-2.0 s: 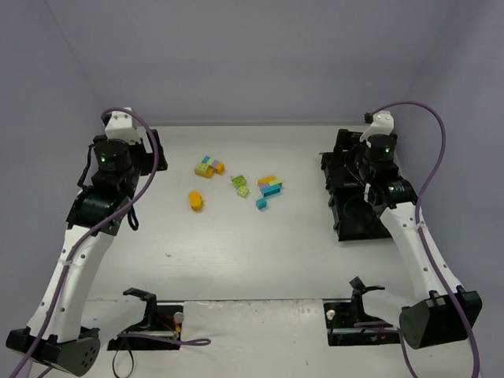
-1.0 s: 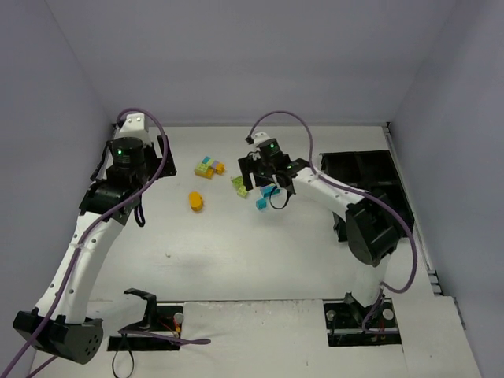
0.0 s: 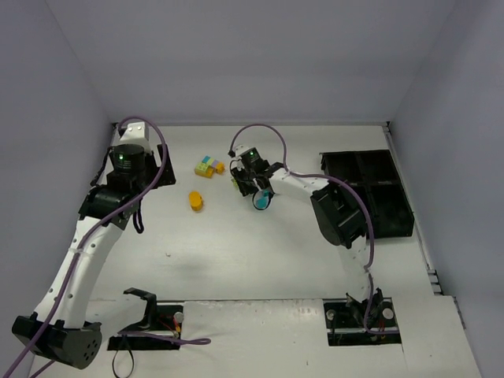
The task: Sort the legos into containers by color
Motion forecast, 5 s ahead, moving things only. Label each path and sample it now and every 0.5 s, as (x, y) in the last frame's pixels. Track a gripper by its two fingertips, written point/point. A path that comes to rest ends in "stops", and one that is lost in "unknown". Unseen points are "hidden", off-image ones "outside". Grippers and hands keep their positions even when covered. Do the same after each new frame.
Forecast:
square lime green brick: (239, 182) (239, 182) (239, 182) (239, 182) (239, 182) (239, 182) hidden hidden hidden hidden (332, 165)
robot's left gripper: (145, 172)/(171, 168) (150, 173)/(175, 169) (152, 173)/(177, 169) (153, 173)/(178, 169) (150, 176)/(176, 172) (146, 182)/(171, 178) (147, 184)/(172, 180) (153, 182)/(178, 178) (157, 179)/(182, 176) stops
robot's right gripper: (242, 189)/(247, 186) (332, 126)/(339, 126) (335, 163)/(345, 166) (296, 157)/(315, 157) (232, 169)/(252, 159) (228, 184)/(239, 177) (237, 177)/(246, 172) (329, 143)/(340, 144) (338, 155)/(352, 160) (314, 149)/(335, 152) (255, 186)/(276, 182)

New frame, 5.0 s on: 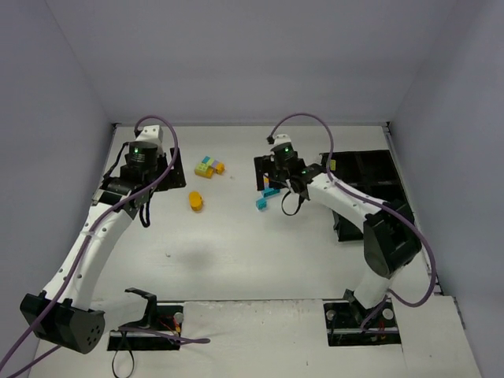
small teal brick: (261, 203) hidden hidden hidden hidden hidden hidden (374, 175) (374, 175) (374, 175) hidden
robot's left gripper: (159, 178)/(184, 175) (159, 178)/(184, 175) (158, 179)/(183, 175) (159, 179)/(183, 175) (158, 180)/(183, 177) (159, 181)/(184, 178) (156, 181)/(180, 177) (141, 187)/(167, 181) (140, 192)/(166, 186) (156, 180)/(182, 178) (170, 172)/(195, 172)
robot's right gripper: (257, 183)/(279, 179) (247, 207)/(266, 201) (258, 202)/(264, 200) (356, 151)/(362, 154) (370, 157)/(381, 162) (320, 146)/(341, 151) (216, 188)/(239, 179) (187, 205)/(208, 194) (198, 200)/(206, 196) (280, 163)/(291, 163) (364, 177)/(373, 182)

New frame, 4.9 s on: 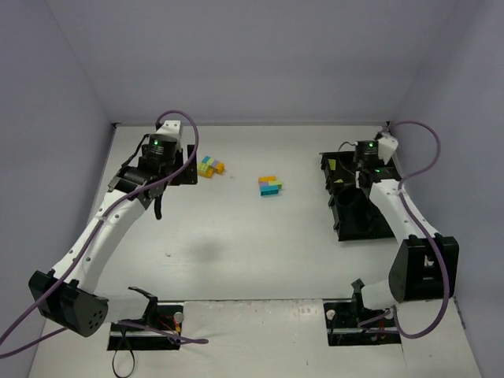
long orange brick: (204, 172) (204, 172) hidden hidden hidden hidden (204, 172) (204, 178) (205, 187) stops
pale lime green brick: (202, 168) (202, 168) (202, 168) (202, 168) hidden hidden hidden hidden hidden (202, 187) (202, 187)
robot's left gripper: (169, 172)/(194, 172) (171, 172)/(196, 172) (172, 172)/(196, 172) (187, 176)/(210, 177) (194, 174)/(216, 175) (190, 168)/(201, 168) (198, 165)/(209, 165) (200, 170)/(208, 170) (196, 189)/(207, 191) (193, 188)/(212, 178) (198, 198)/(209, 187)
robot's right gripper: (354, 174)/(364, 179) (387, 189)/(395, 196) (380, 188)/(394, 202) (315, 159)/(336, 164) (282, 179)/(301, 179) (279, 182)/(298, 182) (279, 182)/(298, 182) (278, 183)/(298, 183) (277, 186)/(296, 185) (275, 187)/(293, 186) (276, 191)/(294, 190)

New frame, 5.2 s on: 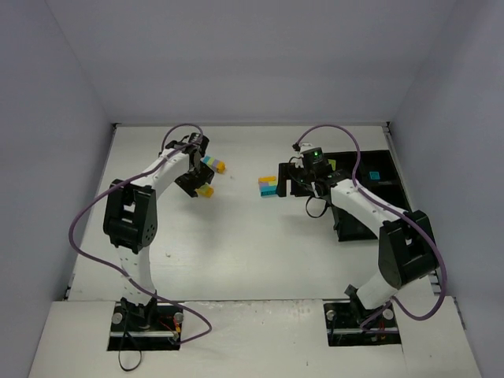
long orange brick: (205, 191) (205, 191) (205, 190) (206, 190) (205, 190) (206, 185) (212, 162) (233, 146) (239, 139) (240, 140) (243, 143)
pale lime green brick: (202, 187) (202, 187) (203, 187) (203, 187) (203, 187) (204, 182) (209, 160) (227, 144) (233, 139) (235, 140) (235, 145)
robot's left gripper: (201, 194)/(210, 184) (201, 193)/(209, 184) (205, 187)/(207, 184) (203, 189)/(208, 183) (203, 190)/(208, 184) (203, 190)/(207, 186) (208, 164)/(213, 161) (229, 146)/(232, 144) (234, 141)/(236, 139) (237, 144)/(240, 142) (239, 147)/(242, 145)
robot's right gripper: (276, 192)/(295, 190) (277, 194)/(295, 192) (277, 195)/(296, 193) (277, 195)/(295, 193) (278, 196)/(296, 195) (277, 196)/(296, 194) (266, 188)/(283, 185) (243, 166)/(259, 159) (235, 160)/(251, 152) (235, 155)/(249, 148) (237, 154)/(246, 149)

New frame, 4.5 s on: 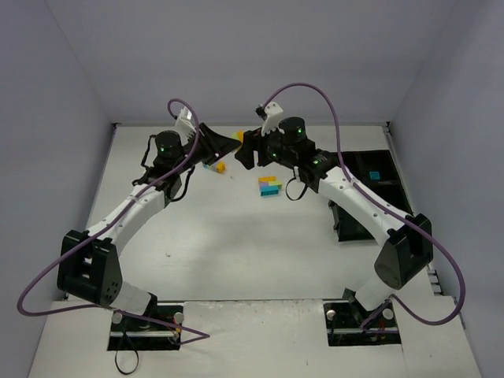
long orange brick: (240, 140) (243, 144) (246, 147) (267, 152) (300, 156) hidden (388, 210) (389, 215) hidden hidden hidden
pale lime green brick: (235, 140) (235, 146) (235, 151) (235, 157) (235, 162) (237, 168) (239, 175) (243, 176) (248, 174) (250, 172) hidden
robot's left gripper: (238, 145)/(240, 143) (239, 147)/(242, 145) (239, 148)/(241, 146) (237, 156)/(240, 154) (233, 167)/(237, 166) (238, 175)/(242, 175) (238, 179)/(242, 180) (242, 183)/(246, 184) (252, 176)/(256, 176) (248, 173)/(252, 177) (249, 168)/(253, 173)
robot's right gripper: (235, 155)/(249, 148) (237, 154)/(246, 149) (240, 154)/(244, 152) (263, 164)/(267, 163) (347, 172)/(351, 174) (393, 199)/(396, 202) (390, 197)/(393, 200) (374, 189)/(389, 204) (306, 152)/(322, 156) (260, 156)/(272, 157) (245, 168)/(256, 168)

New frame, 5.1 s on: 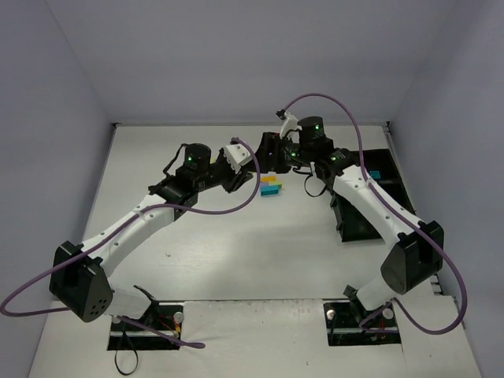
robot's left gripper: (249, 168)/(253, 173) (250, 170)/(254, 175) (236, 162)/(252, 173) (222, 176)/(241, 182) (226, 183)/(245, 186) (243, 175)/(263, 174) (256, 180)/(276, 179) (261, 187)/(281, 187) (262, 185)/(282, 185) (261, 188)/(281, 187) (260, 190)/(279, 191)
robot's right gripper: (245, 169)/(255, 168) (245, 171)/(247, 171) (284, 157)/(287, 157) (345, 159)/(348, 161) (337, 159)/(349, 164) (346, 136)/(360, 142) (337, 159)/(352, 166) (332, 165)/(346, 171) (330, 166)/(344, 172) (329, 167)/(344, 173) (329, 170)/(343, 176)

